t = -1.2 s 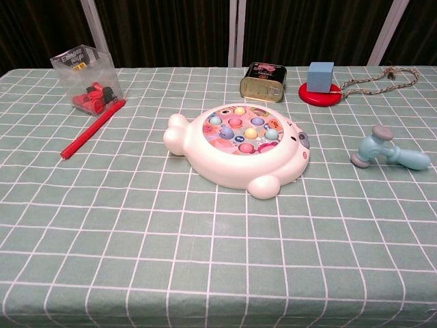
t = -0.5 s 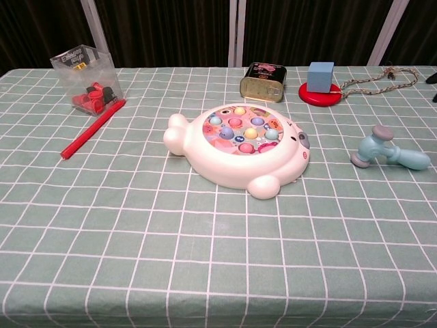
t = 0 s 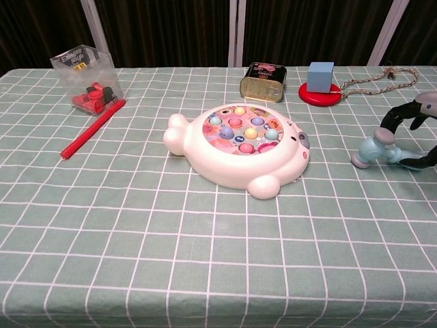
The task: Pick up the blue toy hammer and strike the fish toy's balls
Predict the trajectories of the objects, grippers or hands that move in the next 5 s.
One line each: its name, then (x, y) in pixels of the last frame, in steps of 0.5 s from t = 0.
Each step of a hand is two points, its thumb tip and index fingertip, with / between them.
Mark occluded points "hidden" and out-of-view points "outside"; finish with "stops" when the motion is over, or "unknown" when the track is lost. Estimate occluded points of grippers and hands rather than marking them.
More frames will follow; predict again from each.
blue toy hammer: (388, 151) (388, 151) (388, 151) (386, 147) (386, 131) (352, 107) (299, 88) (273, 95) (278, 80) (278, 92) (307, 90)
five-fingered robot hand: (400, 162)/(382, 130) (389, 164)/(377, 128) (384, 159)/(373, 133) (380, 153)/(370, 132) (380, 139)/(370, 117) (346, 114)/(336, 90) (293, 96)/(281, 69) (268, 102)/(248, 75) (275, 87)/(258, 62) (274, 98)/(254, 72) (301, 97)/(284, 71)

